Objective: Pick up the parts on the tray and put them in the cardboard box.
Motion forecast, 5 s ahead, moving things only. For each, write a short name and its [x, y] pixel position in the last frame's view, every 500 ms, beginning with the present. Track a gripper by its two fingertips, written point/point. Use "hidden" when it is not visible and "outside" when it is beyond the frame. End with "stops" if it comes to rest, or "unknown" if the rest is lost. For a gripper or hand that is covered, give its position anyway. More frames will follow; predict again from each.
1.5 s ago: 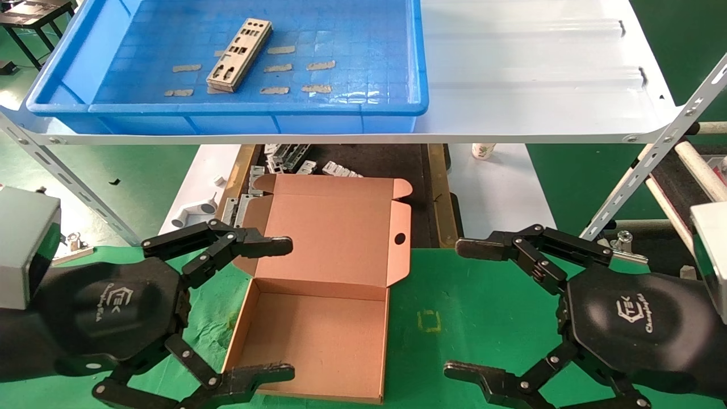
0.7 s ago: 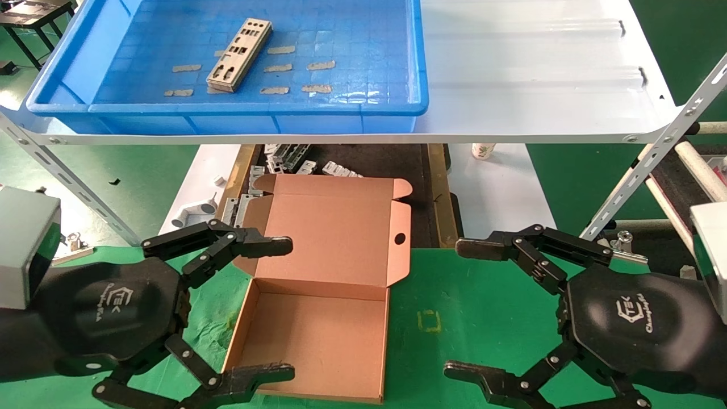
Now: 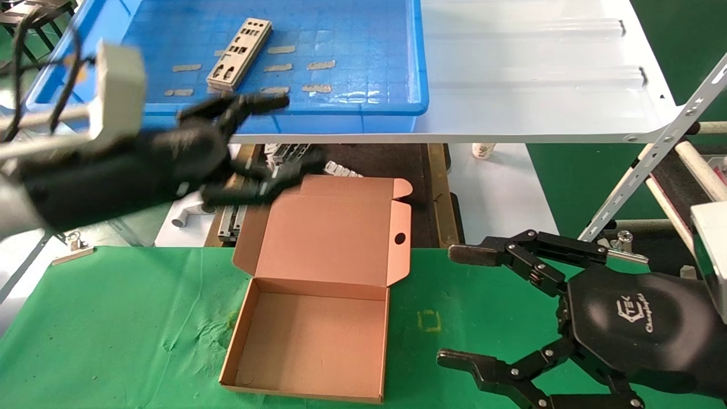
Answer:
metal I/O shield plate: [240, 52] [240, 52] [240, 52] [240, 52] [240, 52] [240, 52] [235, 40] [232, 13] [261, 20] [298, 216] [318, 325]
left gripper: [289, 100]/[325, 159] [261, 72]/[303, 115] [233, 43]/[280, 71] [223, 32]/[271, 50] [226, 32]/[271, 45] [234, 36]/[263, 44] [231, 25]/[257, 34] [234, 3]/[260, 4] [270, 1]/[296, 7] [312, 199]/[314, 226] [334, 309]/[326, 344]
right gripper: [449, 253]/[437, 358] [441, 270]/[435, 336] [434, 286]/[432, 313] [431, 293]/[431, 304] stops

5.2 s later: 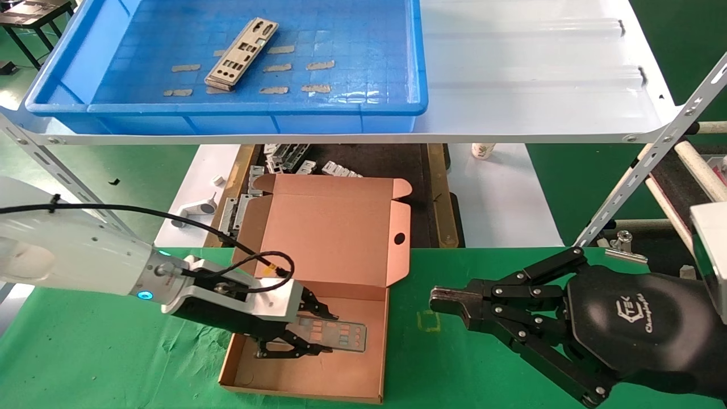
left gripper: [338, 317]/[332, 350] [337, 294]/[332, 338] [335, 270]/[332, 326] [327, 254]/[329, 321] [319, 237]/[327, 316] [310, 226]/[321, 319] [298, 240]/[302, 358] [291, 247]/[292, 379] [292, 245]/[294, 373] stops
right gripper: [431, 293]/[431, 304] [431, 293]/[431, 304] [431, 293]/[431, 304] [437, 279]/[433, 323] [443, 266]/[435, 342] [449, 254]/[437, 358] [454, 249]/[441, 365] stops

